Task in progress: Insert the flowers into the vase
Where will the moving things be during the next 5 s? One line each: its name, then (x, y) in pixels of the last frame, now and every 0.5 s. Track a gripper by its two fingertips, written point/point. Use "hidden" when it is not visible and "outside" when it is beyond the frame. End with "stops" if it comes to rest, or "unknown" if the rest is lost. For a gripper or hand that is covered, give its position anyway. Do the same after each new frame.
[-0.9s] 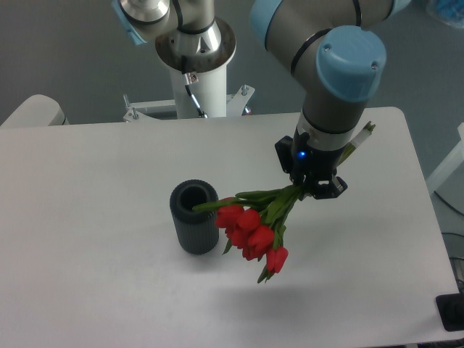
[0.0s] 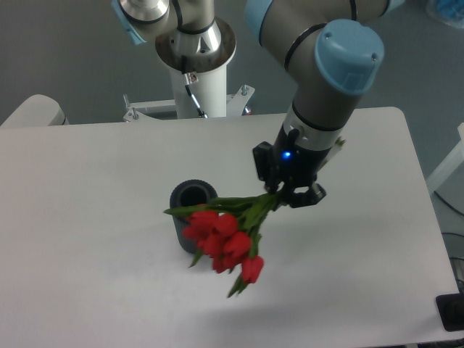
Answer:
red tulip bouquet: (245, 223) (187, 225) (147, 223) (185, 201) (211, 177) (221, 164) (215, 162) (209, 162) (202, 162) (197, 165) (197, 169)
gripper: (275, 202)/(275, 202) (204, 216)/(204, 216) (150, 219)/(150, 219) (172, 215)/(172, 215) (199, 197)/(199, 197) (198, 189)/(198, 189) (196, 188)/(196, 188) (192, 189)/(191, 188) (190, 192)/(185, 186) (192, 196)/(181, 183) (199, 198)/(183, 179)

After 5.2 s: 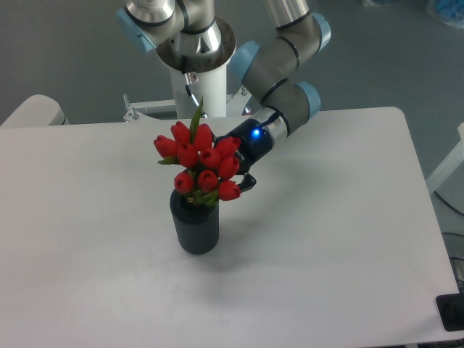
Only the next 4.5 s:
red tulip bouquet: (199, 170) (208, 175) (205, 177) (195, 182) (194, 185) (200, 186) (203, 186) (200, 188) (197, 189) (195, 190)
gripper: (200, 199)/(182, 178) (218, 202)/(185, 167) (216, 202)/(184, 167) (210, 206)/(179, 172) (214, 206)/(182, 173) (255, 206)/(220, 175) (291, 207)/(253, 179) (327, 211)/(289, 187) (360, 218)/(324, 192) (348, 224)/(320, 191)

